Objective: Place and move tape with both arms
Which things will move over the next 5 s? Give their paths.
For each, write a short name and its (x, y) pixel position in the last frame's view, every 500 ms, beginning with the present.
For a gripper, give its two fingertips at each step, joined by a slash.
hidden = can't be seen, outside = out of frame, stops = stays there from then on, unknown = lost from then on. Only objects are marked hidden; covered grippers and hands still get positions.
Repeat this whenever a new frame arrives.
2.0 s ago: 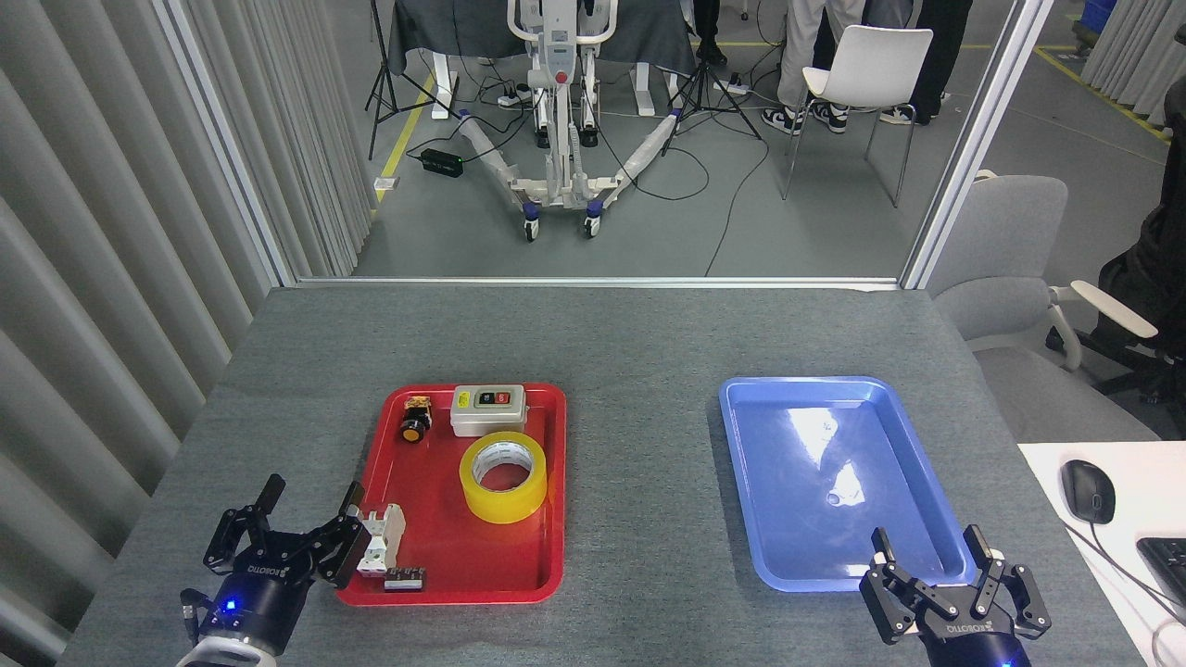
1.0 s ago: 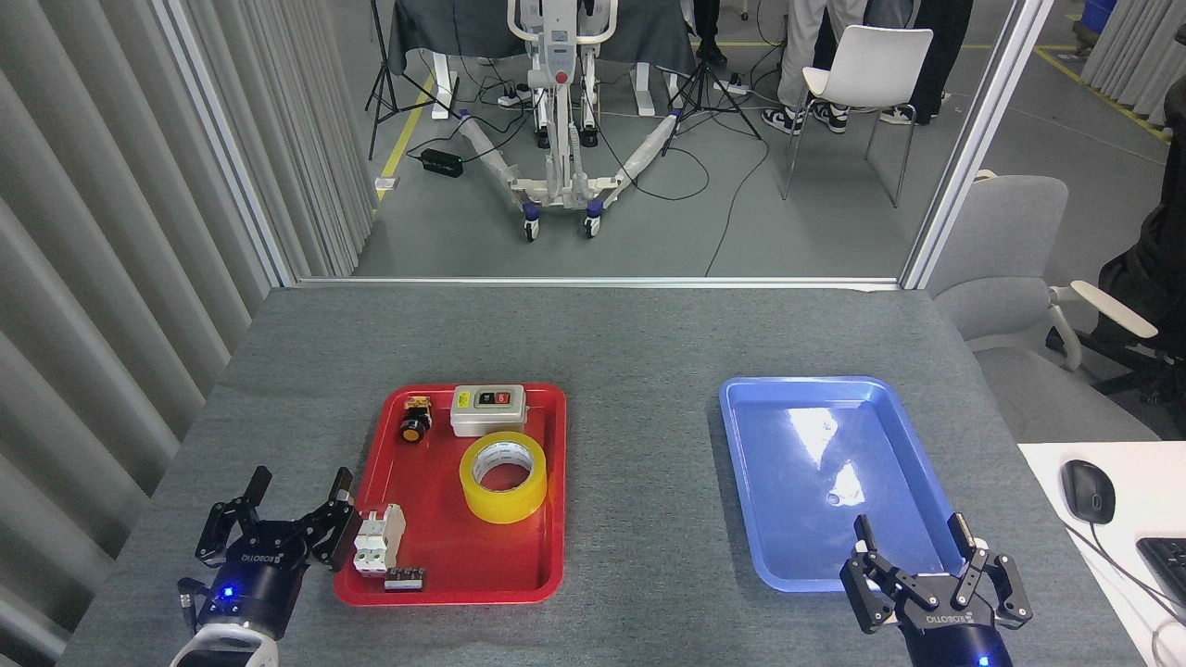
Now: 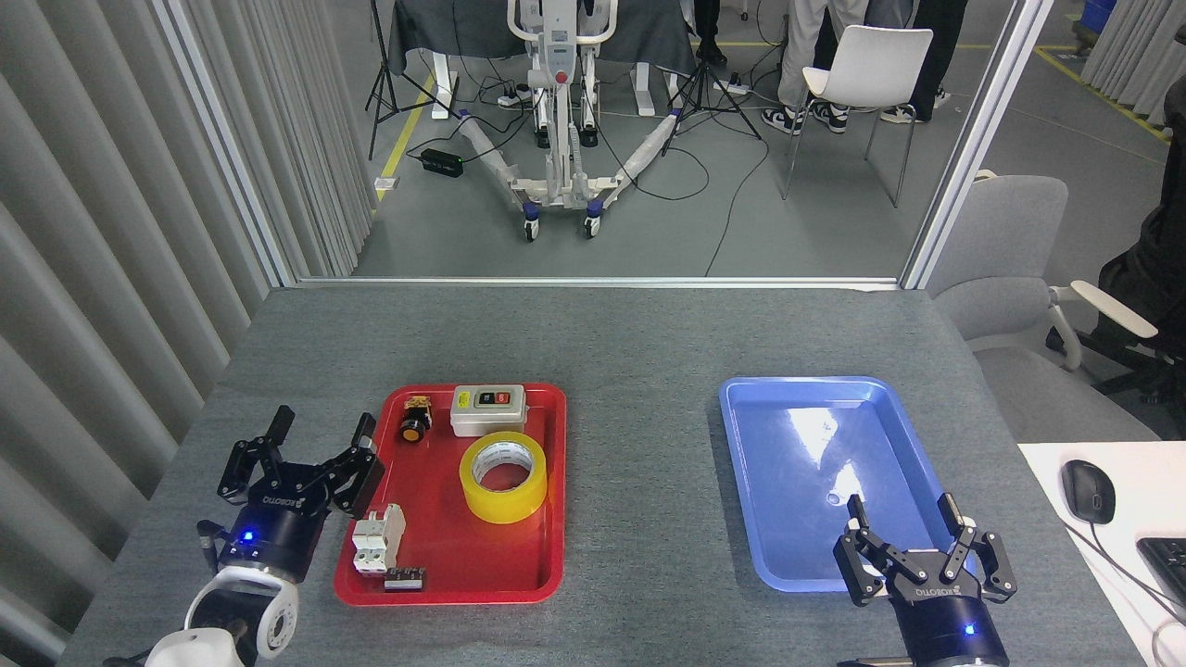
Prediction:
robot's left gripper: (303, 400)/(377, 410) (440, 409)/(510, 418) (452, 437)/(518, 437) (441, 450)/(504, 434) (437, 460)/(499, 443) (431, 457)/(494, 450) (450, 469)/(509, 468) (449, 461)/(497, 460) (454, 464)/(498, 464) (462, 470)/(494, 473) (472, 472)/(487, 473)
robot's right gripper: (936, 497)/(853, 500) (933, 499)/(850, 502) (935, 498)/(851, 501) (924, 489)/(838, 494) (916, 489)/(831, 493) (916, 499)/(832, 502) (916, 499)/(832, 503) (915, 498)/(831, 502) (911, 499)/(827, 502) stops

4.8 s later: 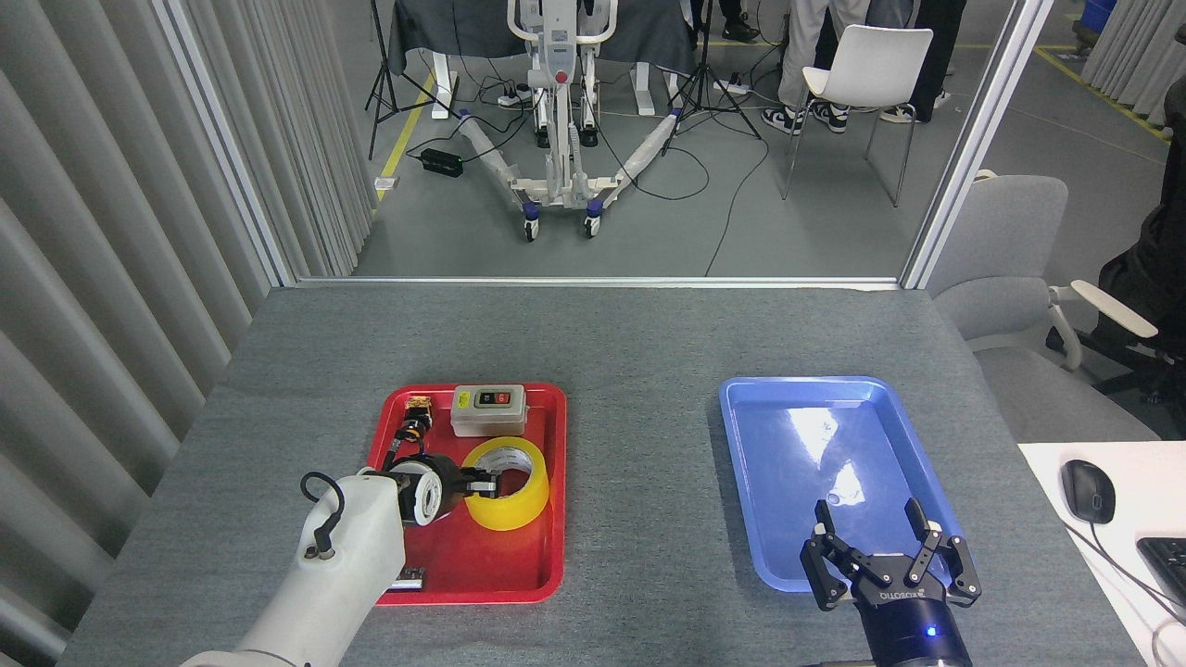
yellow tape roll: (504, 482) (508, 482) (521, 444) (546, 459) (527, 473) (522, 492) (536, 515) stops
robot's left gripper: (470, 472)/(487, 473) (481, 470)/(481, 470) (494, 434)/(494, 434) (525, 464)/(525, 464) (504, 442)/(504, 442) (517, 503)/(517, 503) (536, 532)/(536, 532) stops
robot's right gripper: (904, 503)/(820, 506) (901, 504)/(818, 508) (895, 504)/(811, 507) (892, 505)/(809, 508) (896, 506)/(813, 512) (882, 491)/(802, 508) (763, 554)/(720, 612) (664, 555)/(628, 632) (573, 522)/(536, 591) (537, 540)/(508, 598) (527, 546)/(510, 583)

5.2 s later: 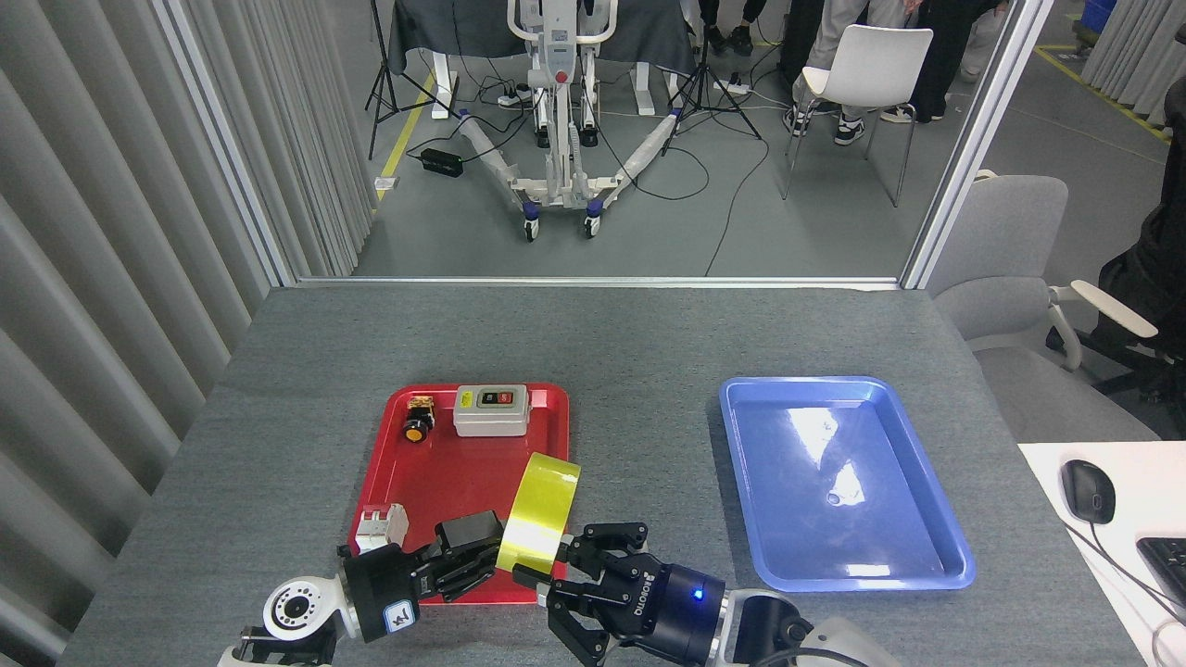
yellow tape roll: (537, 515) (540, 516) (539, 522) (536, 522) (602, 497) (762, 443) (865, 430) (863, 438) (856, 455) (848, 467) (841, 476)
robot's left gripper: (533, 527)/(533, 527) (535, 527)/(535, 526) (516, 544)/(525, 508) (515, 537)/(525, 501) (445, 492)/(476, 469) (365, 448)/(399, 413) (360, 447)/(381, 405) (314, 428)/(381, 413) (318, 455)/(393, 454) (321, 462)/(395, 460) (325, 465)/(398, 462)
robot's right gripper: (526, 548)/(511, 580) (525, 552)/(513, 578) (521, 555)/(509, 581) (518, 557)/(506, 583) (577, 532)/(567, 550) (770, 440)/(755, 446) (836, 442)/(821, 443) (835, 437)/(818, 437) (824, 459)/(804, 458) (827, 469)/(800, 469) (818, 462)/(786, 463)

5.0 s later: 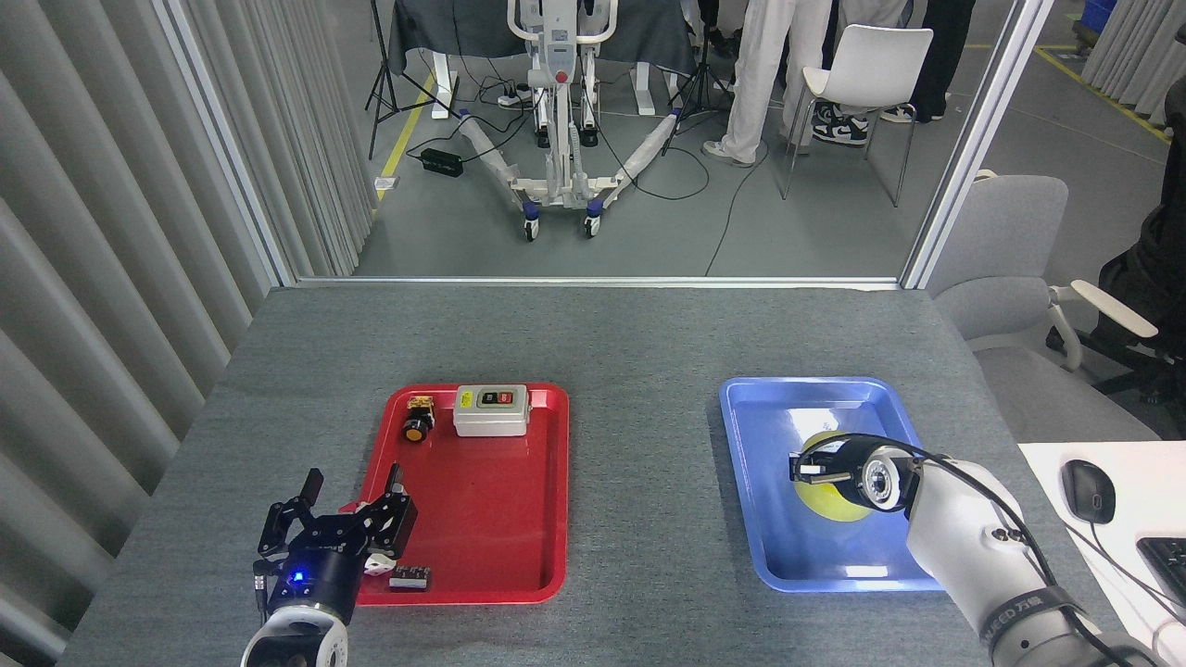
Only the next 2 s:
robot's right gripper: (818, 462)/(786, 463) (886, 427)/(829, 427) (988, 423)/(909, 424) (997, 500)/(912, 500) (1001, 520)/(915, 516)

